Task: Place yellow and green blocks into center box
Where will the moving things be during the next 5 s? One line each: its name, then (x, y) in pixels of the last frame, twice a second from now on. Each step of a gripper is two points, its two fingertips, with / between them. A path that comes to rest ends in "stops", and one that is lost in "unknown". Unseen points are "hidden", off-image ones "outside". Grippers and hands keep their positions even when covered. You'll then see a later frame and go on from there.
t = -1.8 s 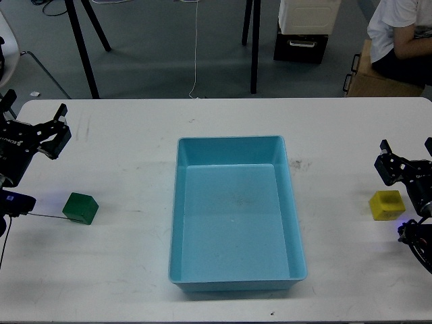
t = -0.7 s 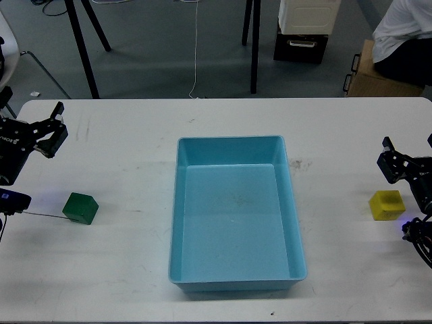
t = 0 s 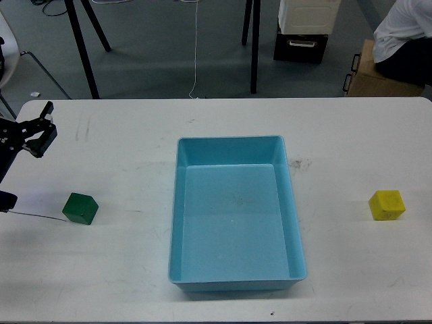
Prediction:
robot's left gripper: (3, 87)/(53, 104) outside/(47, 109) outside/(46, 109) outside/(47, 110) outside/(48, 110) outside/(44, 114) outside/(38, 118) stops
robot's right gripper: outside outside outside outside outside outside (407, 169)/outside (371, 181)/(408, 190) (371, 193)/(407, 201) (372, 201)/(408, 209) (373, 203)/(399, 208)

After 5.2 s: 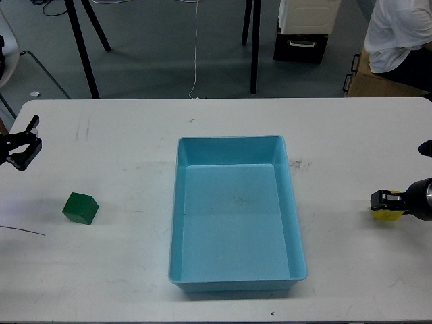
yellow block: (387, 206) (387, 205) (387, 205) (387, 205) (344, 176) (296, 145) (275, 163) (269, 179) (254, 180) (251, 190) (249, 199)
robot's right gripper: (374, 203)/(398, 208) (375, 202)/(397, 207) (377, 203)/(398, 208) (380, 205)/(392, 208) (368, 171)/(379, 176) (301, 135)/(309, 144) (262, 171)/(272, 178) (261, 175)/(273, 184) (241, 163)/(265, 181) (236, 160)/(265, 182) (280, 90)/(300, 124)

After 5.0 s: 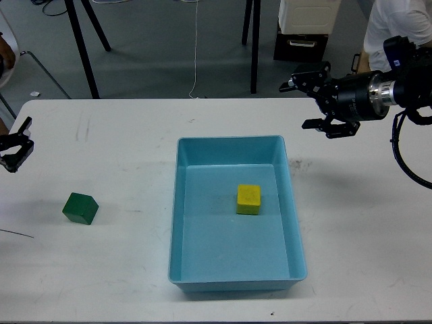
robot's left gripper: outside/(30, 120) outside/(28, 119) outside/(23, 112) outside/(23, 112) outside/(23, 122) outside/(21, 124) outside/(18, 123) outside/(18, 123) outside outside outside
robot's right gripper: (290, 82)/(308, 117) (404, 30)/(404, 77) outside outside/(427, 123) outside/(409, 99) (384, 117)/(353, 142) outside/(392, 86) (416, 92)/(378, 93) (413, 99)/(374, 103) (407, 101)/(368, 107) (405, 106)/(366, 115)

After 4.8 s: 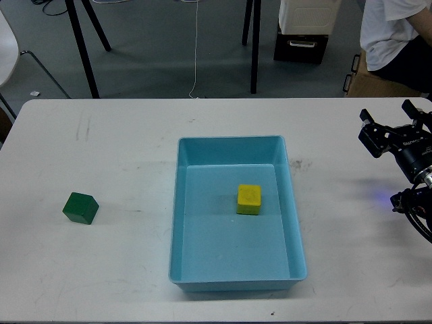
robot's left gripper: outside (18, 106)/outside (51, 171)/(12, 158) (58, 180)/(20, 167) (76, 196)/(39, 182) (82, 200)/(46, 186) (89, 210)/(54, 198) (91, 211)/(57, 199) (90, 209)/(55, 198) (93, 202)/(71, 196) (88, 202)/(70, 197)
robot's right gripper: (404, 105)/(365, 113) (405, 102)/(366, 112) (407, 97)/(367, 107) (402, 95)/(362, 106) (408, 91)/(367, 103) (410, 94)/(369, 106) stops

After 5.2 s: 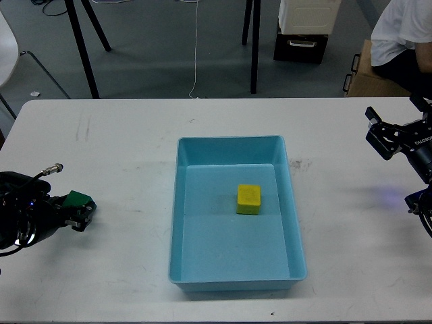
green block: (78, 207) (59, 165) (117, 138) (182, 132) (208, 181) (221, 202) (209, 237) (206, 246) stops
robot's left gripper: (86, 200)/(68, 195) (62, 160)/(43, 158) (114, 111)/(95, 109) (182, 115)/(165, 113) (210, 166)/(192, 160) (228, 180)/(203, 170) (219, 164)/(185, 155) (92, 67)/(92, 104) (5, 26)/(51, 56) (23, 76)/(68, 91) (14, 96)/(59, 105)
robot's right gripper: (412, 95)/(371, 109) (411, 95)/(370, 109) (409, 99)/(368, 114) (413, 96)/(371, 111) (412, 95)/(370, 110) (412, 95)/(371, 110) (413, 94)/(372, 109) (413, 94)/(371, 109) (410, 92)/(368, 107) (411, 89)/(369, 104) (412, 81)/(371, 82)

